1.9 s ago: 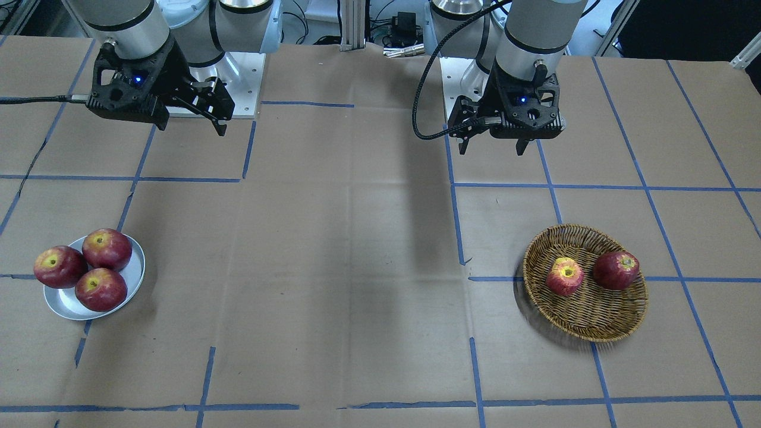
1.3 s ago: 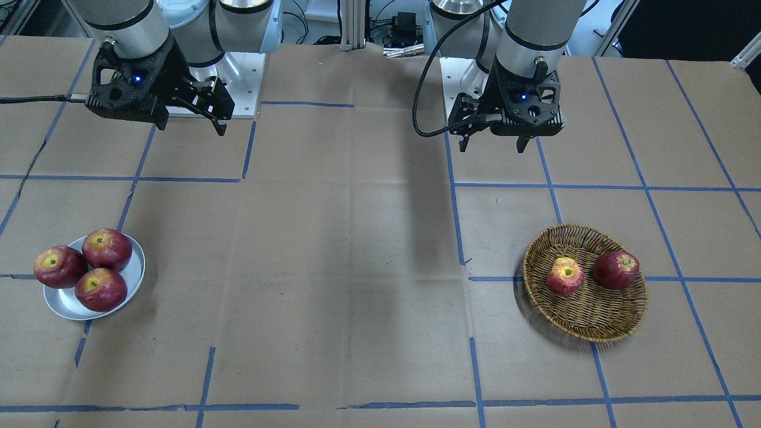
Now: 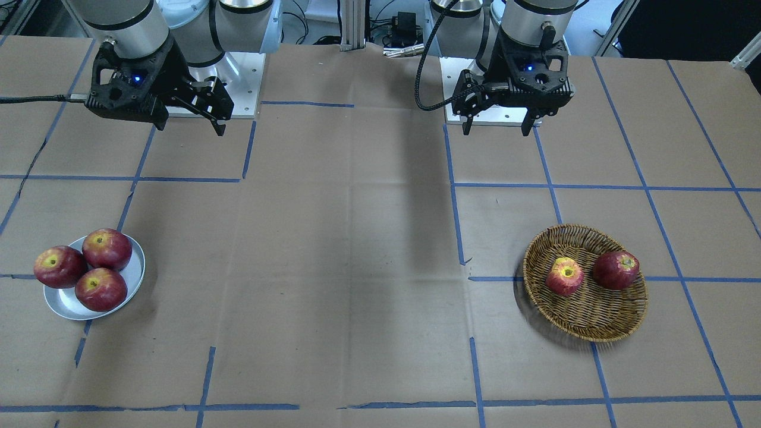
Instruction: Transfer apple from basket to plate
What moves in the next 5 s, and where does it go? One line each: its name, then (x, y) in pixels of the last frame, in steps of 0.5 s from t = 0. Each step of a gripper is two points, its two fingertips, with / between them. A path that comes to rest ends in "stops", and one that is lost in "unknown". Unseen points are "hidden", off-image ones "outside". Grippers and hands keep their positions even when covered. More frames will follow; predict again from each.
red-yellow apple: (565, 277) (565, 277) (565, 277) (565, 277) (565, 277) (565, 277) (565, 277) (565, 278) (565, 279) (553, 279) (509, 278)
robot's left gripper: (521, 133)/(468, 132) (525, 138)/(471, 138) (541, 164)/(488, 163) (559, 201)/(510, 197) (579, 239)/(533, 233) (582, 271)/(537, 263) (589, 278)/(546, 269) (584, 278)/(543, 268) (581, 282)/(543, 274) (572, 286)/(544, 281) (508, 276)/(478, 274)

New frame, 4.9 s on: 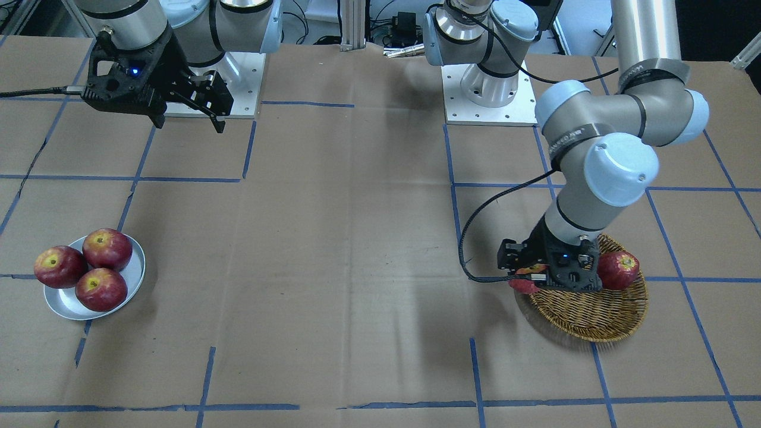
red-yellow apple: (527, 278) (444, 278) (360, 278) (355, 279) (352, 281) stops
robot's left gripper: (531, 278)/(501, 275) (413, 274)/(384, 273) (372, 279)/(345, 279) (366, 284)/(340, 284) (366, 284)/(337, 284) (370, 282)/(329, 281) (381, 263)/(333, 262) (469, 182)/(414, 175) (540, 148)/(485, 141) (556, 140)/(501, 135) (557, 141)/(502, 135)
robot's right gripper: (220, 128)/(165, 124) (220, 128)/(165, 124) (220, 129)/(165, 124) (220, 129)/(165, 124) (220, 129)/(165, 124) (220, 129)/(164, 124) (219, 129)/(164, 124) (218, 132)/(162, 128) (249, 156)/(193, 151) (329, 207)/(273, 202) (369, 242)/(318, 237)

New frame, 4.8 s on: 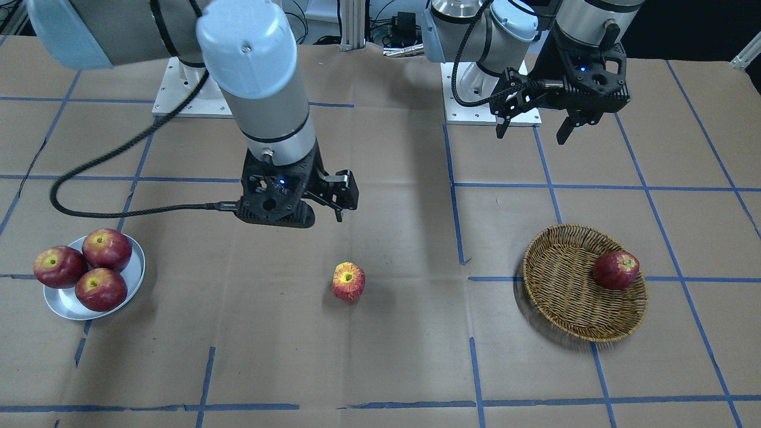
red-yellow apple: (348, 282) (348, 282) (348, 282) (348, 282) (348, 282) hidden hidden (143, 253) (104, 255) (68, 257) (69, 257)
robot's left gripper: (556, 142)/(501, 137) (556, 136)/(501, 131) (554, 137)/(499, 131) (559, 135)/(504, 130) (561, 141)/(505, 136) (549, 144)/(494, 137) (535, 141)/(480, 132) (532, 142)/(477, 134) stops
robot's right gripper: (355, 227)/(302, 222) (374, 258)/(326, 254) (371, 281)/(326, 279) (368, 284)/(324, 282) (360, 286)/(329, 285) (353, 286)/(325, 285) (254, 261)/(220, 262) (101, 240)/(65, 247) (66, 248)/(31, 257) (84, 255)/(52, 264) (87, 260)/(56, 269)

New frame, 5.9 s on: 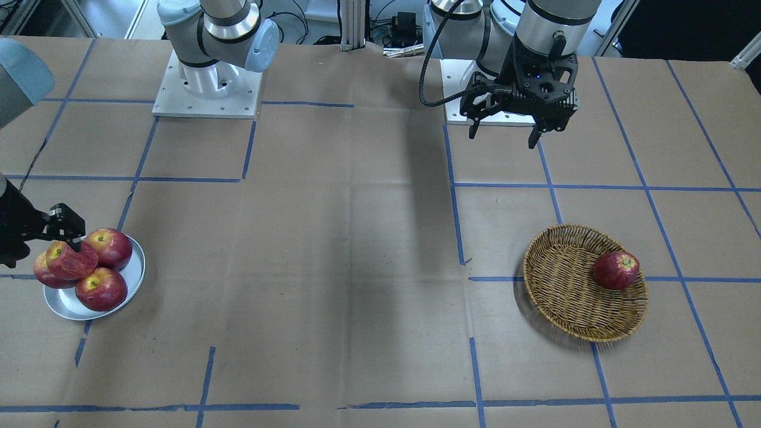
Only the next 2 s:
robot's left gripper: (527, 145)/(474, 136) (528, 144)/(474, 135) (542, 138)/(486, 131) (536, 141)/(481, 133) (529, 139)/(475, 130)
robot's right gripper: (78, 249)/(18, 263) (95, 210)/(31, 220) (169, 159)/(105, 163) (204, 143)/(142, 145) (206, 142)/(144, 143)

